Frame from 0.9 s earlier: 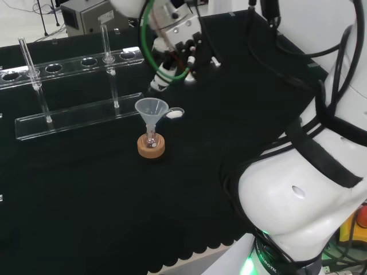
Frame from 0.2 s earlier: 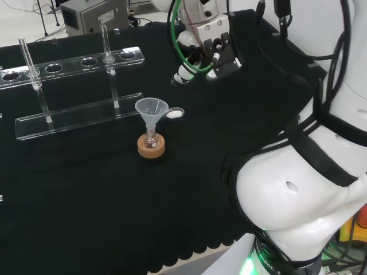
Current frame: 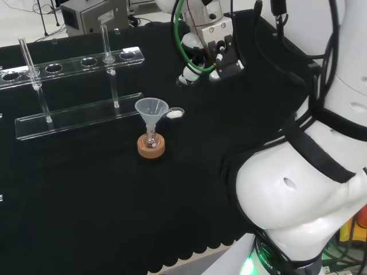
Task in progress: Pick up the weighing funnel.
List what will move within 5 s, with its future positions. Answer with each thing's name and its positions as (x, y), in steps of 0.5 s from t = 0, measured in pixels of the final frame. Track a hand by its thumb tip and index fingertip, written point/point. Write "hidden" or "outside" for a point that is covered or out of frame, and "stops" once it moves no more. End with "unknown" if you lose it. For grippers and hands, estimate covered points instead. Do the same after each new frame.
five-fingered robot hand: (178, 85)/(213, 83) (189, 85)/(221, 84) (186, 100)/(216, 97) (181, 109)/(210, 106) (175, 116)/(204, 113) (173, 119)/(200, 117) (172, 121)/(198, 119) (172, 120)/(199, 119) (170, 121)/(196, 120) (171, 122)/(197, 120) (173, 123)/(197, 120)

